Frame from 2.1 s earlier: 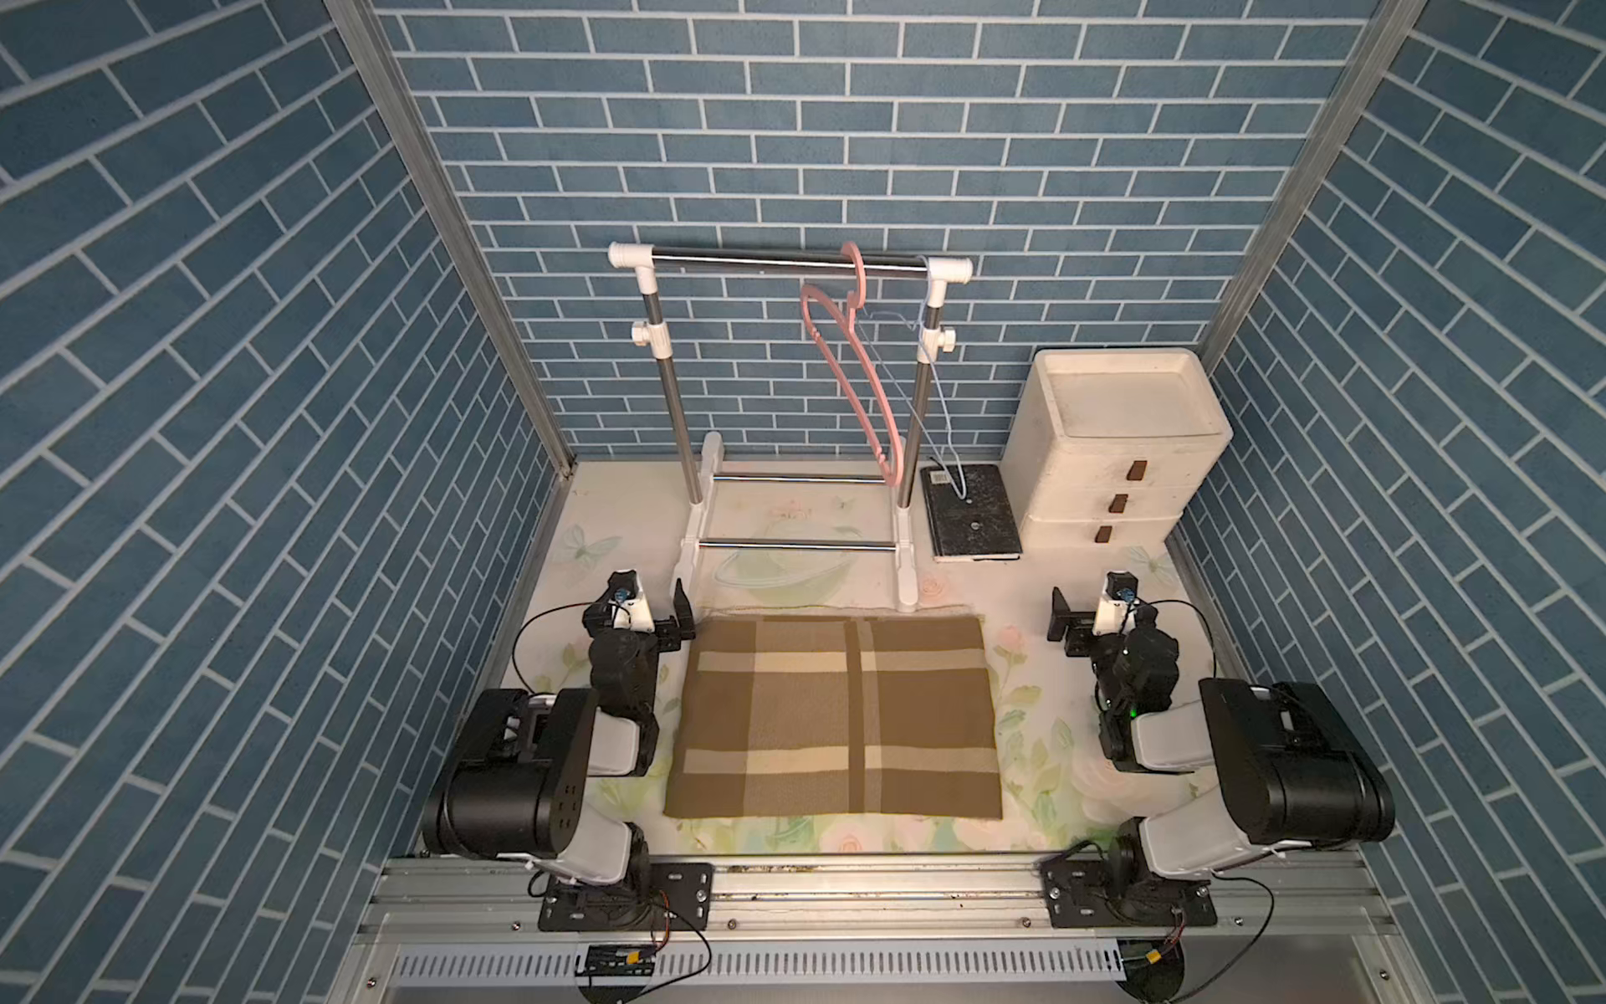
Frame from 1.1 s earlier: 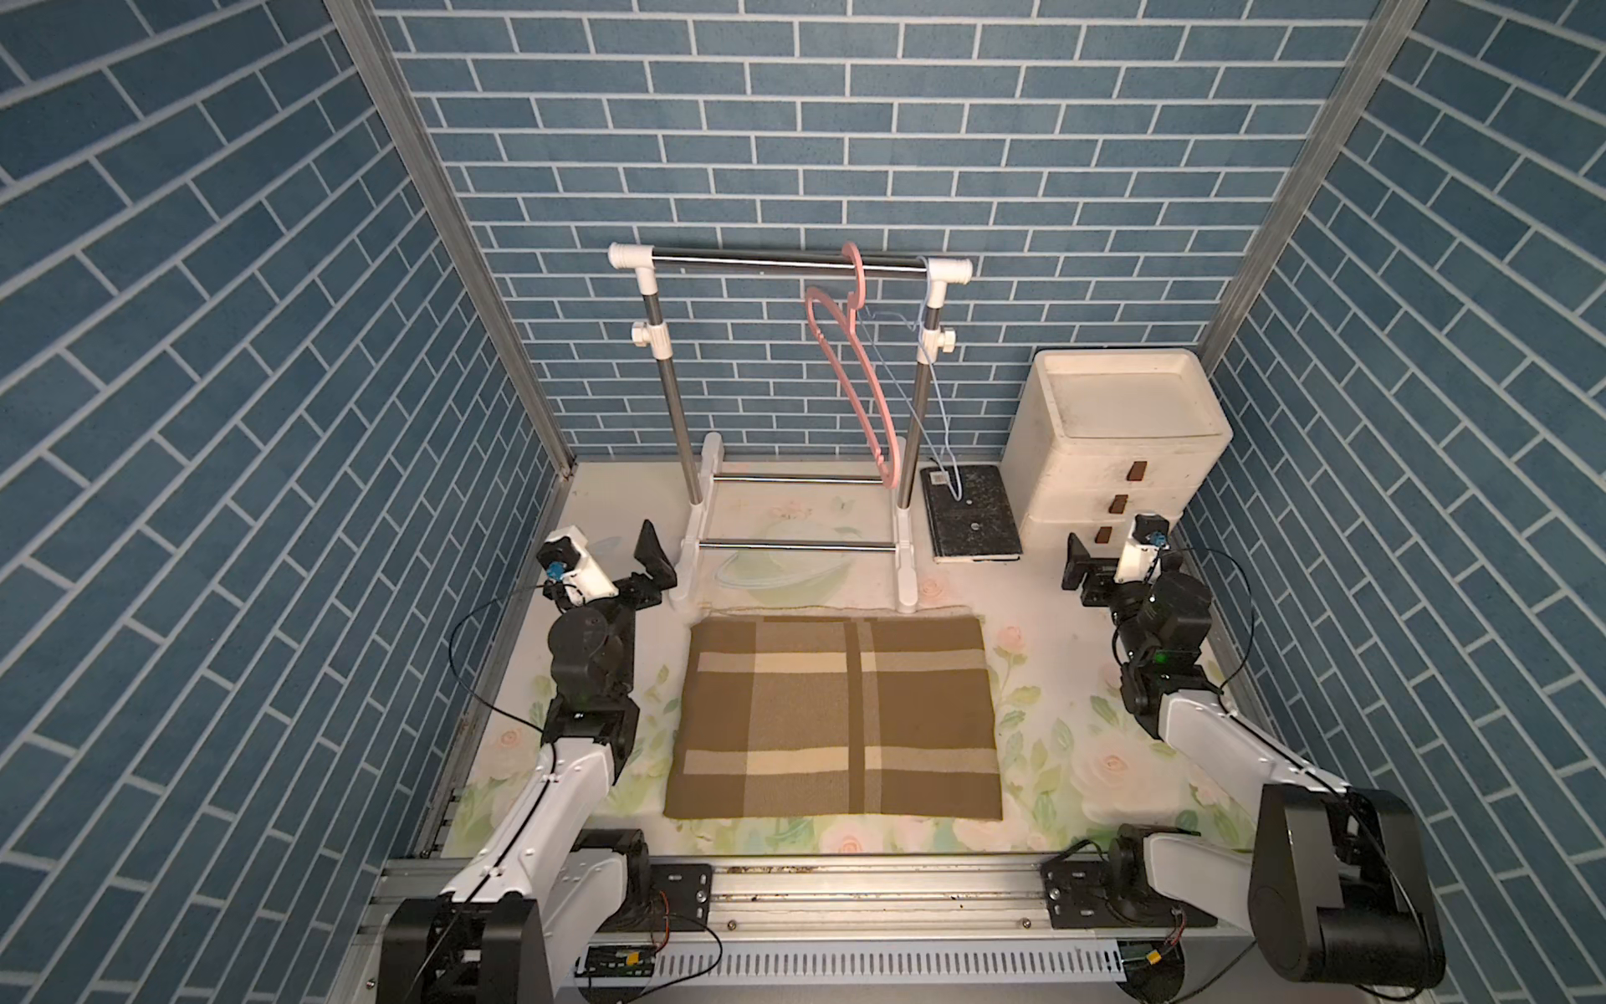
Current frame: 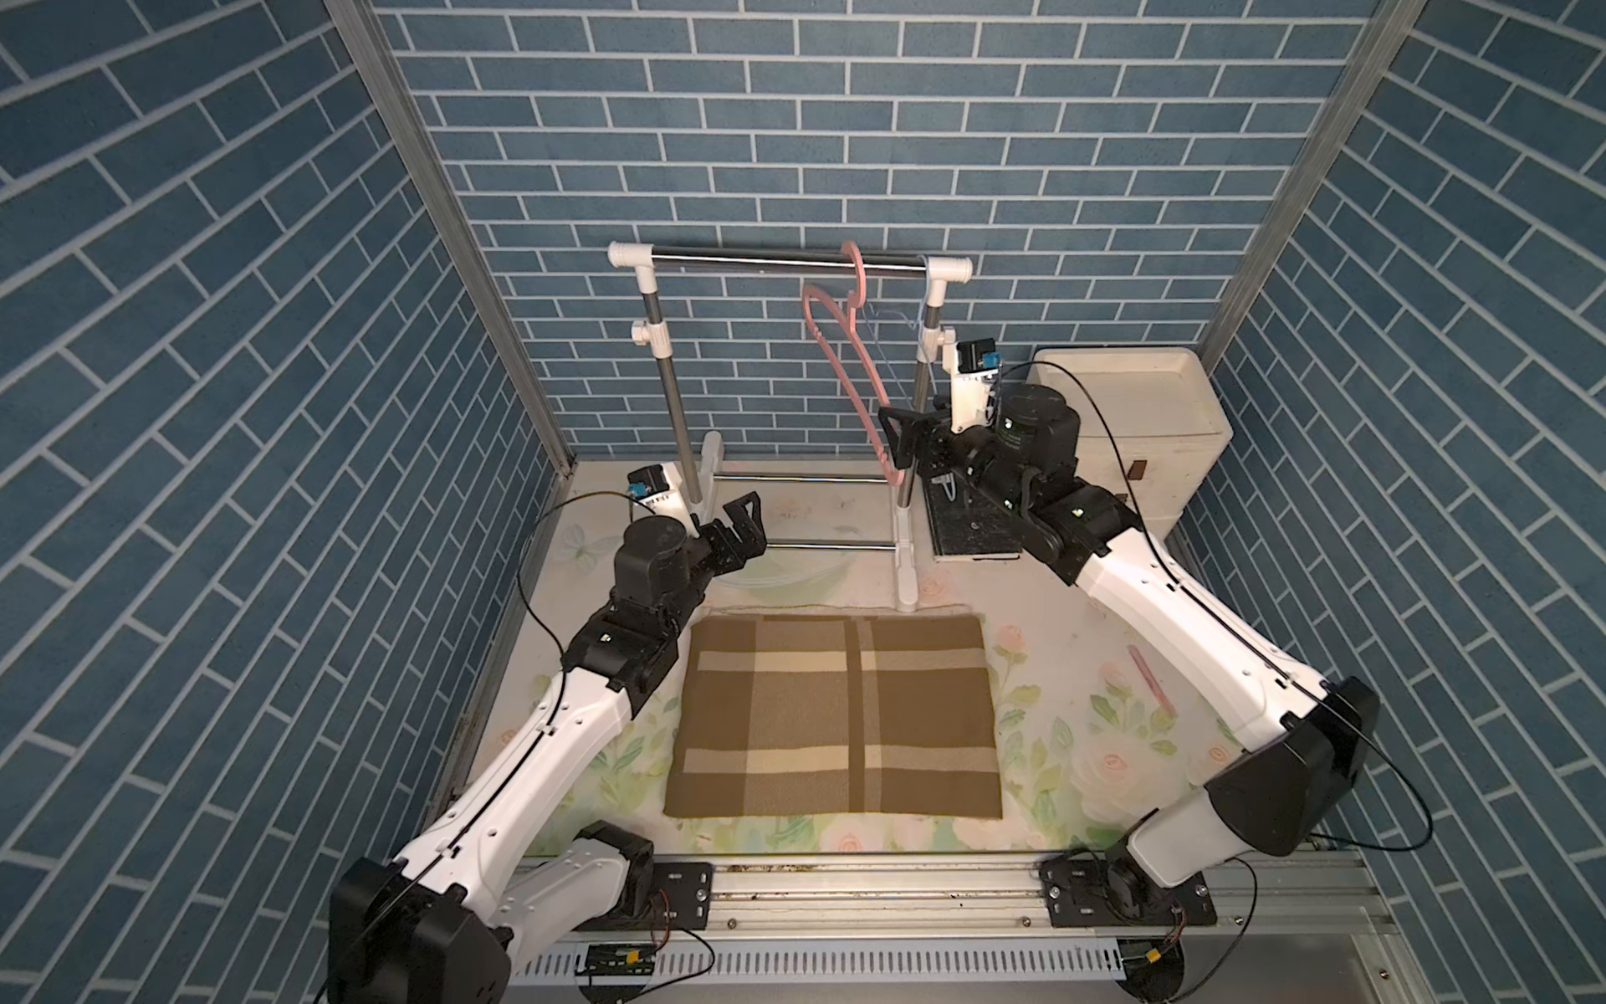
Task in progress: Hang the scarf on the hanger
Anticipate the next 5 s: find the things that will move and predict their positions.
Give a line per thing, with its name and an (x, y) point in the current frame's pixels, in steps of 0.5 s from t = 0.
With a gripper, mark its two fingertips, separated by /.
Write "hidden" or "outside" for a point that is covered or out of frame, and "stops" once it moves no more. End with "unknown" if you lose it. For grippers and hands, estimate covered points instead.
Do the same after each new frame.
pink plastic hanger: (853, 371) (841, 366) (808, 386) (830, 460) (836, 497) (824, 507) (795, 545) (831, 634) (834, 666) (825, 675) (815, 675)
robot's left gripper: (699, 517)/(756, 498) (691, 524)/(750, 503) (685, 477)/(746, 454) (711, 458)/(755, 433) (747, 468)/(761, 458) (749, 468)/(753, 465) (727, 490)/(732, 488) (765, 566)/(769, 565) (764, 622)/(767, 620) (751, 618)/(755, 616) (744, 619)/(749, 618)
robot's right gripper: (880, 413)/(932, 402) (866, 430)/(873, 429) (855, 460)/(860, 457) (882, 574)/(887, 571) (880, 578)/(884, 575) (839, 611)/(884, 568) (880, 607)/(927, 547) (978, 635)/(1015, 637) (997, 673)/(1026, 691) (984, 695)/(1006, 712) (964, 703)/(983, 716)

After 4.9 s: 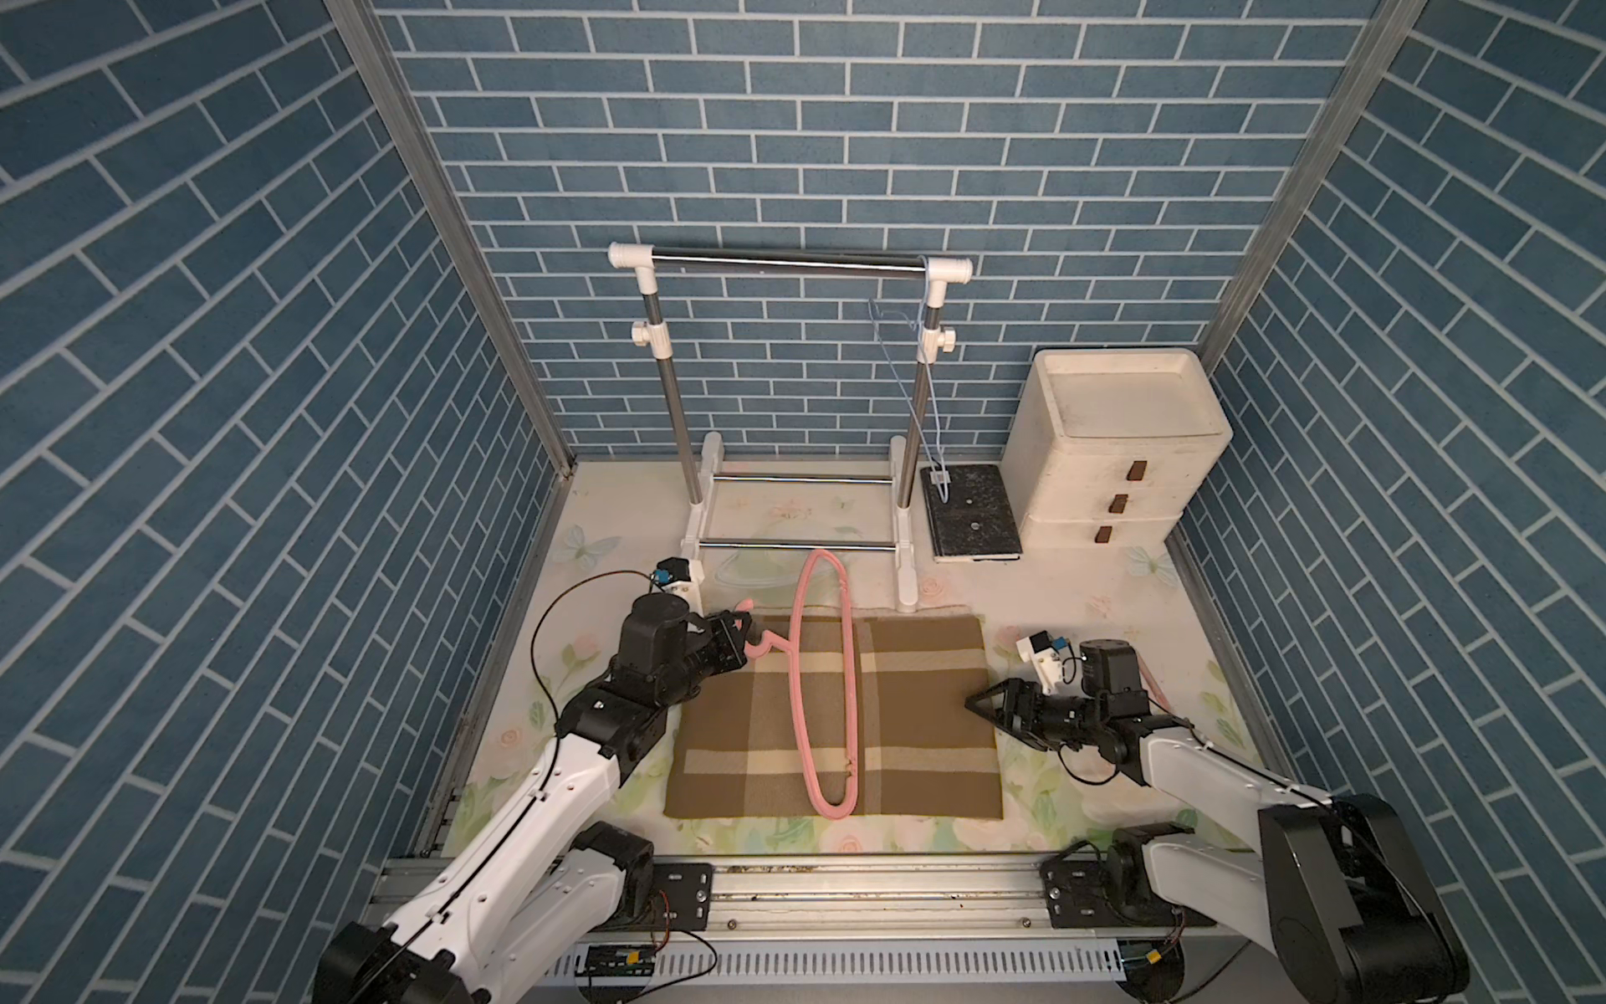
brown plaid scarf: (836, 715) (836, 715) (836, 715) (817, 711) (783, 712) stops
robot's left gripper: (744, 619)/(749, 617) (743, 619)/(748, 618) (740, 621)/(745, 620) (737, 620)/(742, 619) (741, 616)/(746, 615) (747, 614)/(752, 613) (754, 609)/(759, 608) (759, 604)/(764, 604) (761, 605)/(765, 604) (746, 582)/(768, 581) (613, 532)/(679, 510)
robot's right gripper: (966, 704)/(986, 718) (949, 697)/(965, 709) (945, 713)/(955, 720) (913, 686)/(914, 687) (836, 660)/(837, 661) (791, 664)/(792, 665) (804, 642)/(816, 648) (817, 610)/(838, 625) (779, 614)/(794, 626) (785, 619)/(790, 624) (797, 621)/(802, 626)

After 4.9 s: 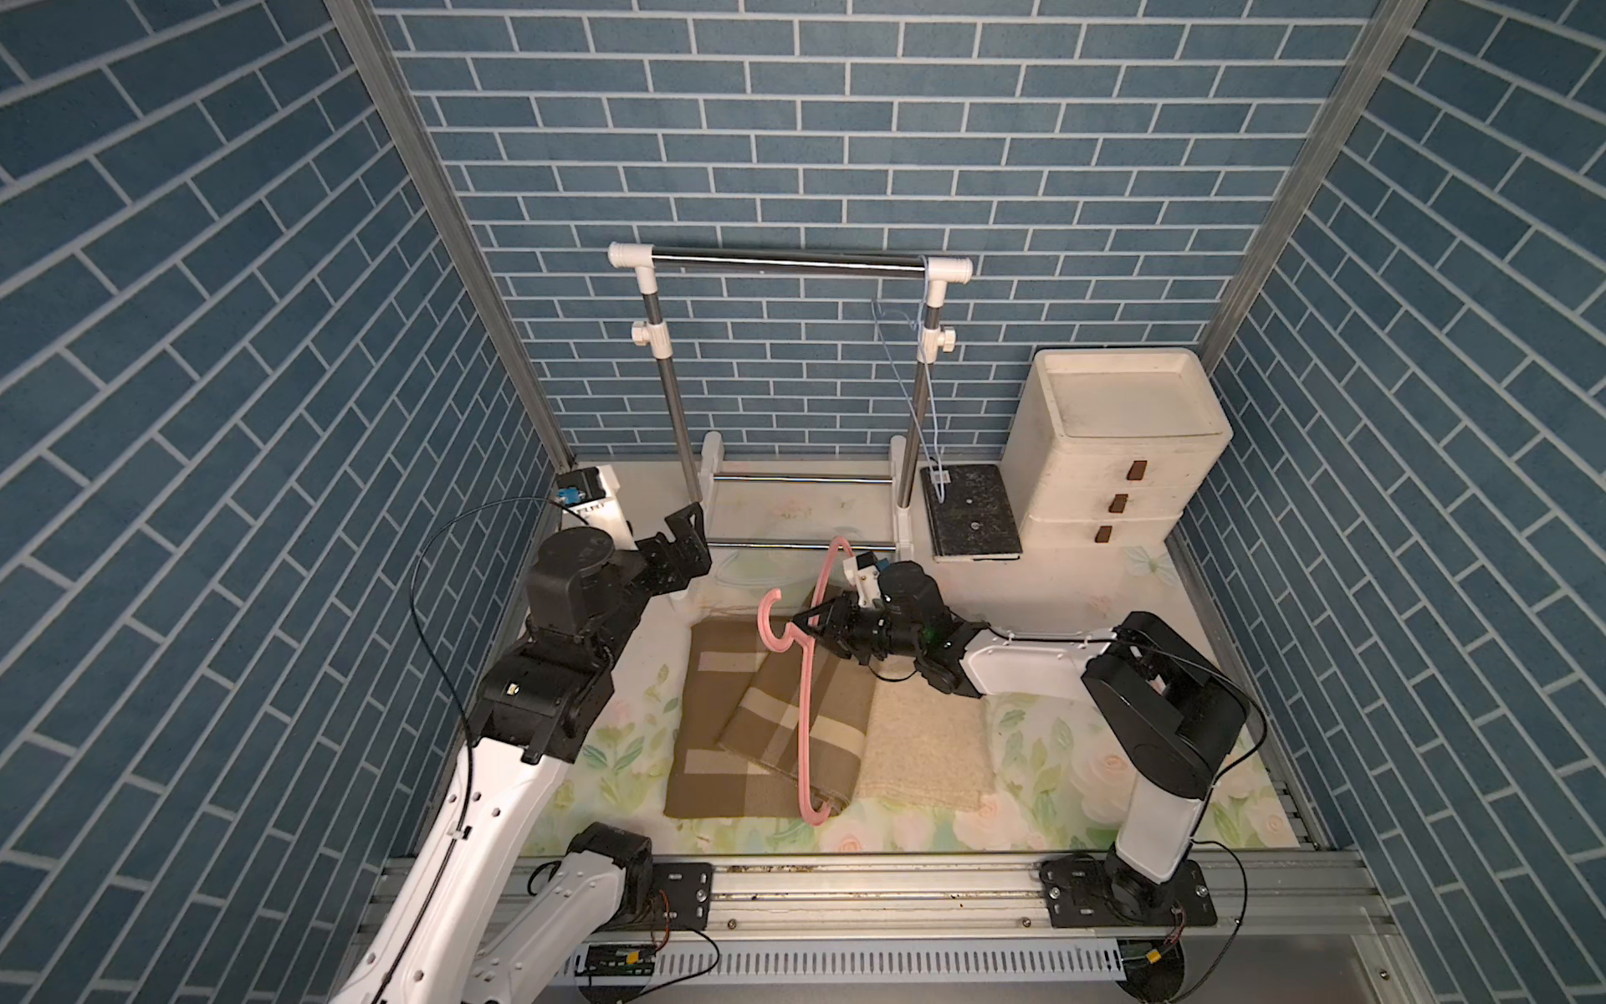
brown plaid scarf: (773, 710) (773, 710) (773, 710) (773, 710) (769, 710) (750, 709) stops
robot's left gripper: (633, 525)/(699, 508) (668, 609)/(718, 587) (727, 639)/(762, 621) (767, 661)/(795, 650) (788, 658)/(790, 657) (695, 657)/(698, 656) (665, 678)/(668, 676) (652, 680)/(666, 671) (659, 595)/(702, 575) (773, 594)/(822, 585) (779, 669)/(831, 668)
robot's right gripper: (794, 620)/(799, 626) (803, 621)/(807, 626) (804, 621)/(808, 626) (804, 621)/(808, 626) (803, 620)/(807, 625) (785, 621)/(788, 626) (784, 634)/(786, 640) (792, 654)/(793, 660) (798, 652)/(799, 658) stops

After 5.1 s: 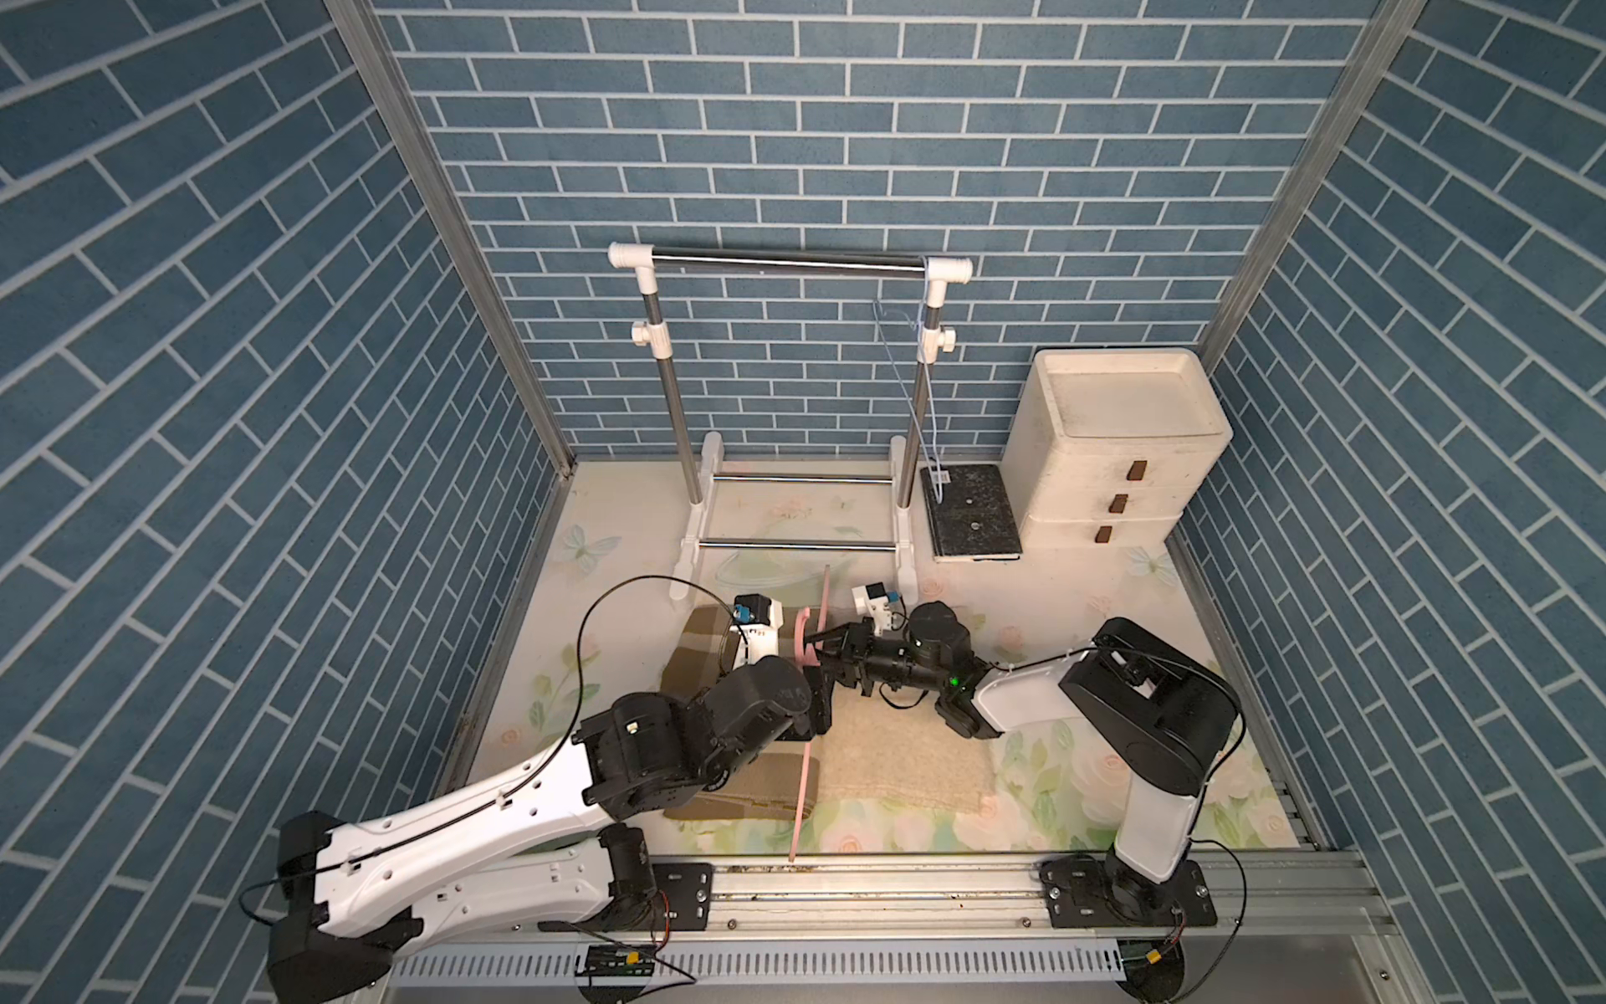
pink plastic hanger: (813, 695) (813, 693) (813, 693) (808, 666) (811, 634) (817, 610) (825, 598) (833, 590) (833, 590) (831, 583) (813, 541)
brown plaid scarf: (743, 708) (743, 708) (743, 708) (749, 698) (765, 681) (784, 663) (795, 655) (805, 655) (808, 655) (808, 653) (807, 622)
robot's left gripper: (780, 677)/(833, 676) (786, 691)/(831, 691) (808, 643)/(822, 643) (806, 623)/(813, 624) (811, 562)/(819, 564) (821, 544)/(829, 546) (832, 534)/(839, 536) (798, 561)/(837, 575) (811, 612)/(854, 632) (821, 614)/(827, 616) (793, 577)/(800, 579)
robot's right gripper: (800, 642)/(803, 649) (803, 639)/(805, 646) (804, 639)/(806, 645) (814, 617)/(817, 629) (832, 577)/(838, 600) (859, 532)/(861, 558) (834, 518)/(836, 537) (837, 527)/(837, 534) (839, 525)/(839, 532) (841, 522)/(842, 530) (862, 499)/(863, 519)

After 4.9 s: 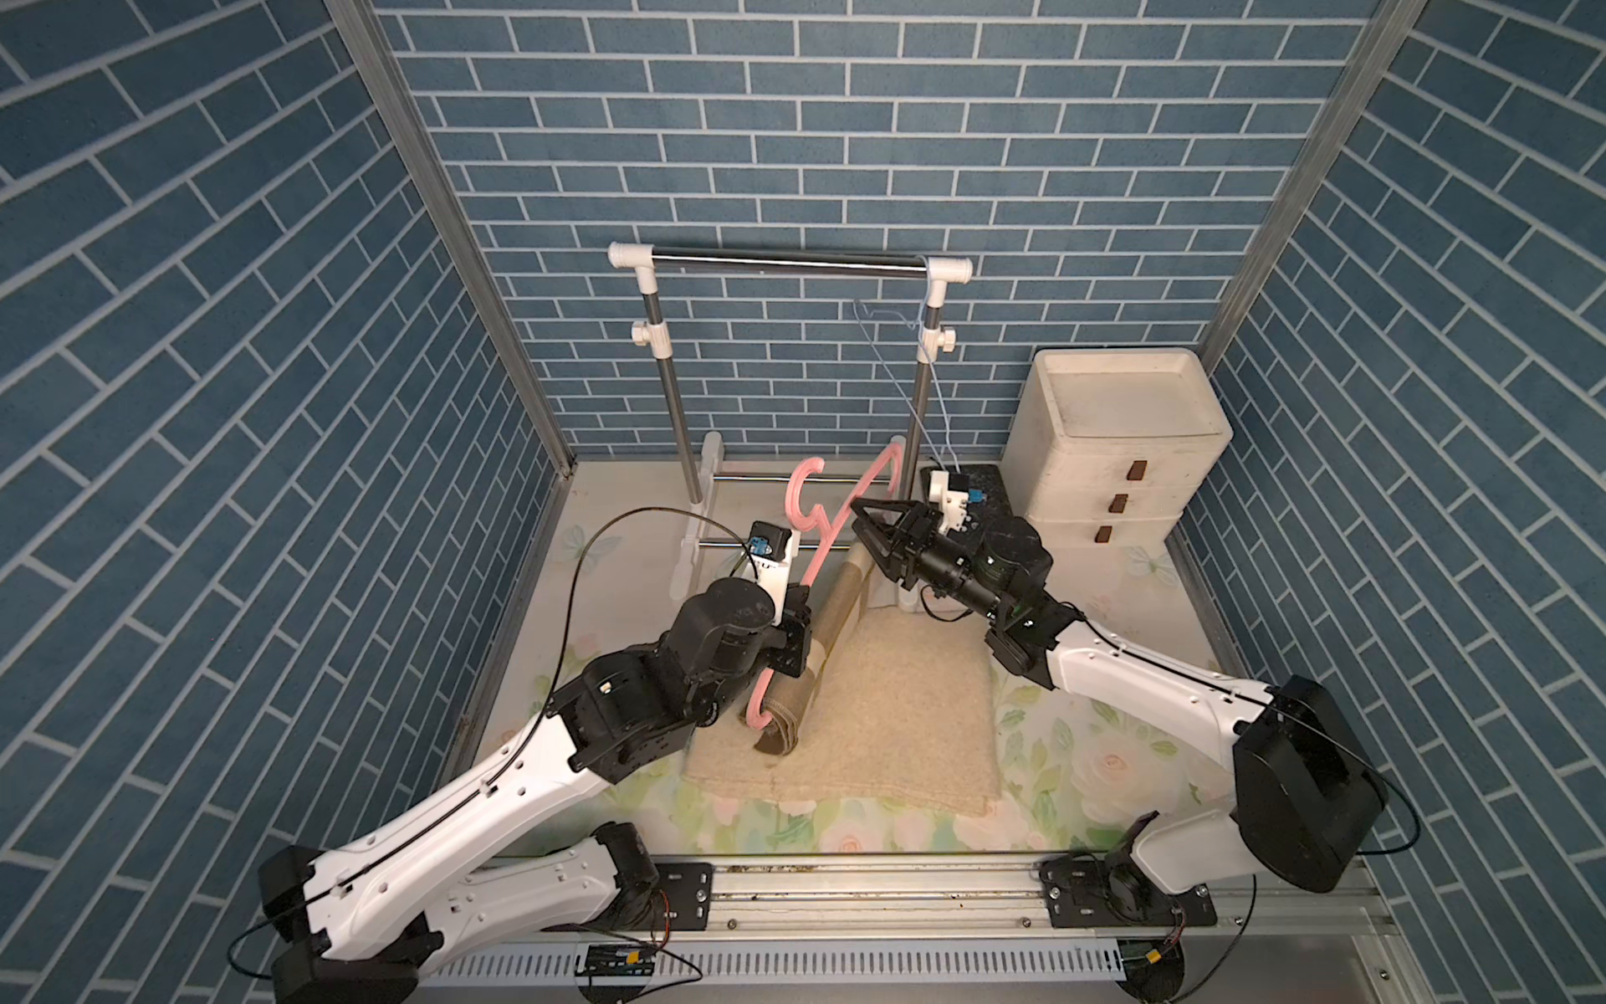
pink plastic hanger: (821, 560) (783, 464) (754, 406) (731, 368) (713, 360) stops
brown plaid scarf: (811, 640) (790, 550) (765, 495) (742, 453) (722, 443) (705, 444) stops
light blue wire hanger: (918, 384) (918, 384) (918, 384) (918, 384) (917, 384) (915, 384) (911, 384) (907, 384) (901, 384) (877, 429) (870, 477)
robot's left gripper: (801, 589)/(807, 591) (761, 485)/(769, 487) (735, 377)/(742, 378) (715, 363)/(721, 364) (689, 360)/(695, 362) (646, 362)/(687, 369) (628, 397)/(690, 403) (698, 500)/(741, 499) (706, 497)/(746, 496) (715, 484)/(755, 485) (760, 440)/(801, 440)
robot's right gripper: (855, 502)/(856, 522) (907, 503)/(918, 523) (959, 523)/(985, 542) (964, 528)/(992, 547) (964, 528)/(993, 548) (973, 537)/(1011, 554) (953, 477)/(992, 474) (890, 426)/(915, 426) (885, 411)/(889, 412) (869, 416)/(871, 416) (859, 532)/(862, 532)

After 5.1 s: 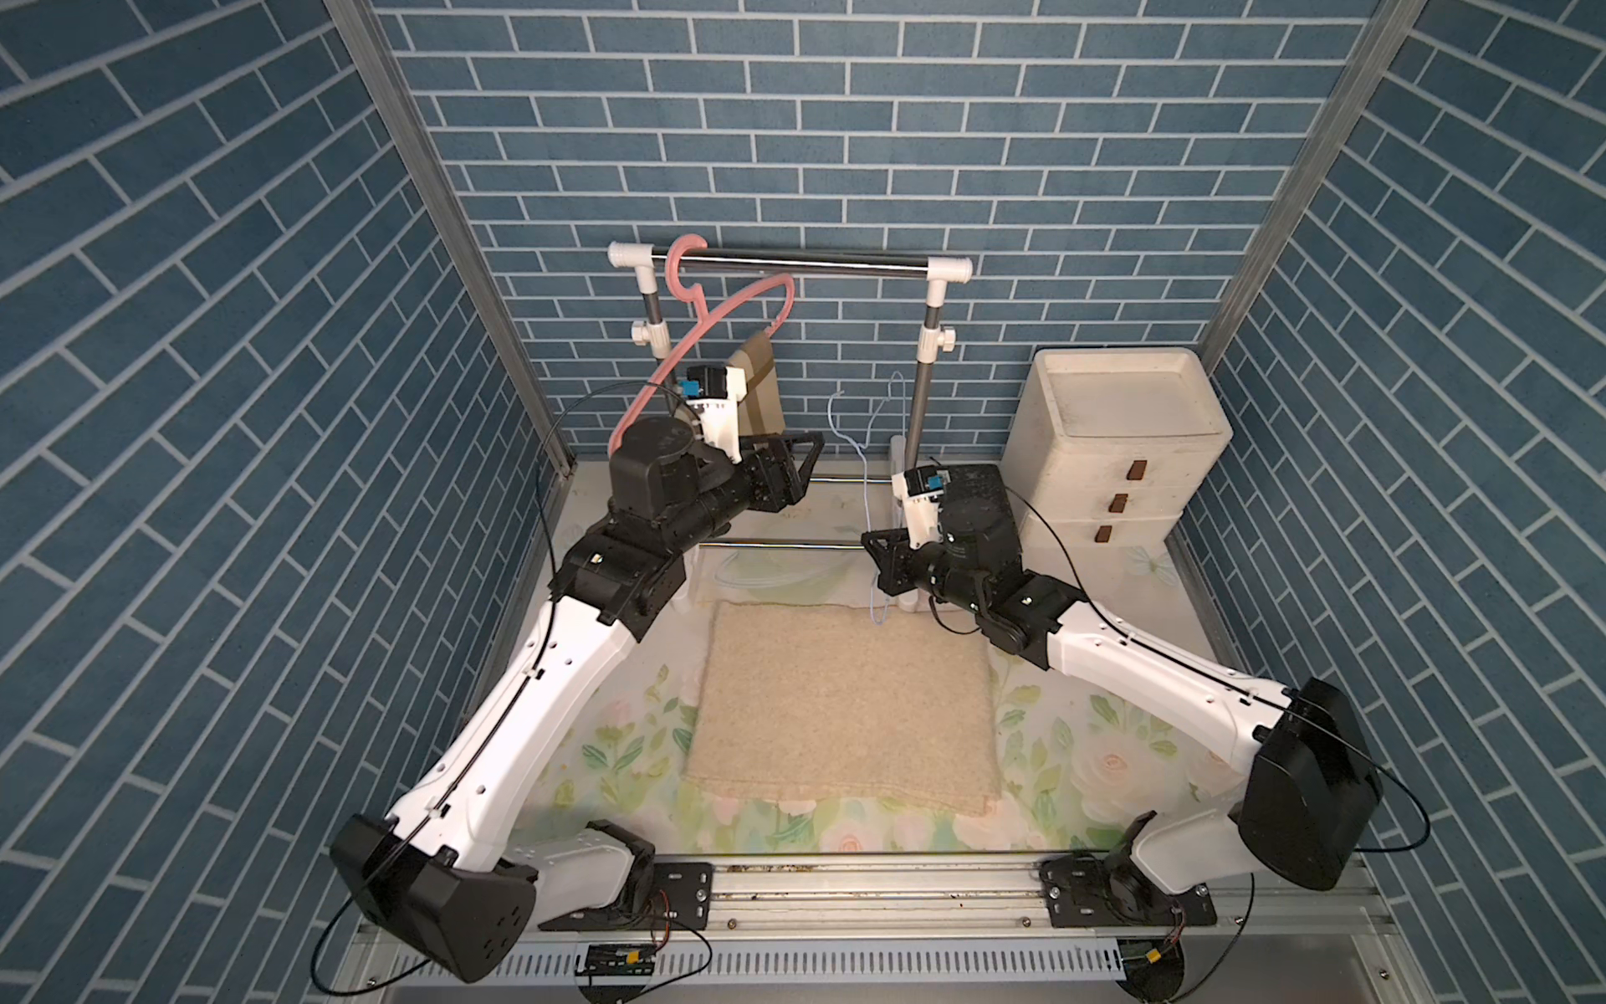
light blue wire hanger: (876, 487) (876, 500) (869, 520) (827, 626) (813, 685) (813, 685) (813, 686) (811, 687) (812, 686) (817, 683) (816, 663)
beige scarf: (846, 705) (846, 705) (846, 705) (846, 705) (846, 705) (846, 705) (837, 705) (794, 703) (781, 701) stops
robot's left gripper: (780, 438)/(820, 438) (826, 431)/(843, 430) (821, 441)/(824, 440) (777, 559)/(780, 559) (771, 605)/(774, 605) (765, 606)/(769, 606) (758, 609)/(761, 608) (756, 611)/(759, 610) (760, 608)/(763, 608) (770, 605)/(773, 605) (773, 588)/(776, 588)
robot's right gripper: (862, 539)/(865, 538) (861, 556)/(863, 555) (865, 571)/(893, 557) (982, 616)/(1013, 619) (991, 685)/(1017, 703) (962, 697)/(984, 711) (944, 701)/(946, 702) (843, 639)/(844, 641) (804, 667)/(805, 669) (782, 669)/(785, 672) (819, 605)/(835, 622)

